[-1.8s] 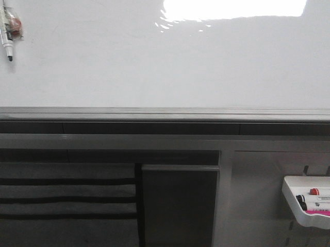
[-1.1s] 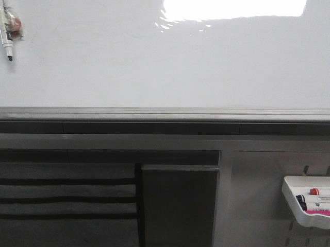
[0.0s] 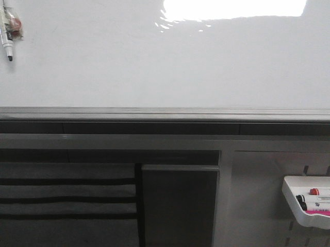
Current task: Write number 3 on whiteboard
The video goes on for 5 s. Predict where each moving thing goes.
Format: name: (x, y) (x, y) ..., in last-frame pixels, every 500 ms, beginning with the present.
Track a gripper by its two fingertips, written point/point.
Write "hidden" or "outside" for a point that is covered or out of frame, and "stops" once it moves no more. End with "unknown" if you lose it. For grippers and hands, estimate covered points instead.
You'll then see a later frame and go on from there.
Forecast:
white marker with taped red magnet: (7, 24) (7, 24) (7, 24) (7, 24) (7, 24) (7, 24) (7, 22) (3, 16) (43, 17) (98, 13) (102, 11)
left gripper: outside outside outside outside outside (29, 40)/(30, 18) (24, 39)/(30, 16) outside (34, 46)/(29, 25) (80, 56)/(81, 26) (83, 55)/(85, 24)

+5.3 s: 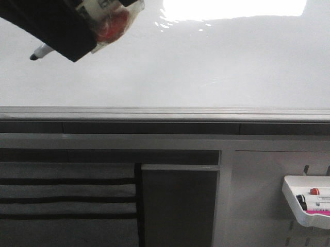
white marker with taped red magnet: (104, 10) (102, 13) (99, 15) (99, 16) (172, 0) (309, 0) (290, 2) (218, 11) (222, 25) (207, 57) (195, 66)
right gripper: (125, 3)/(121, 0) (124, 9)/(121, 0) (123, 15)/(121, 0) (124, 14)/(123, 0) outside outside outside (240, 4)/(233, 3) (233, 17)/(241, 16) (215, 50)/(226, 48) (201, 61)/(213, 59)

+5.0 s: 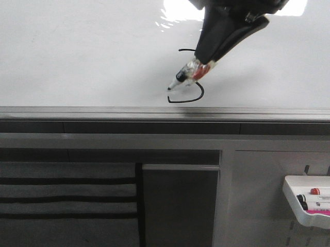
white marker with taped red magnet: (195, 66) (232, 34) (238, 11) (196, 0) (197, 0) (197, 0) (197, 0) (176, 1) (62, 5) (36, 29) (35, 32)
left gripper: outside outside outside (93, 25)/(90, 0) (173, 42)/(167, 10) (174, 39)/(170, 9) (174, 35)/(173, 7) (156, 33)/(157, 7) (62, 30)/(57, 13) (41, 56)/(45, 31) outside
right gripper: (201, 61)/(213, 59) (250, 31)/(255, 22) (279, 13)/(281, 0) outside outside outside outside (241, 3)/(237, 0) outside outside outside

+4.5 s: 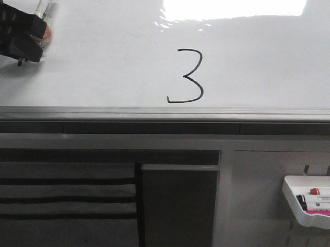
white marker with taped red magnet: (35, 30) (35, 32) (36, 35) stops

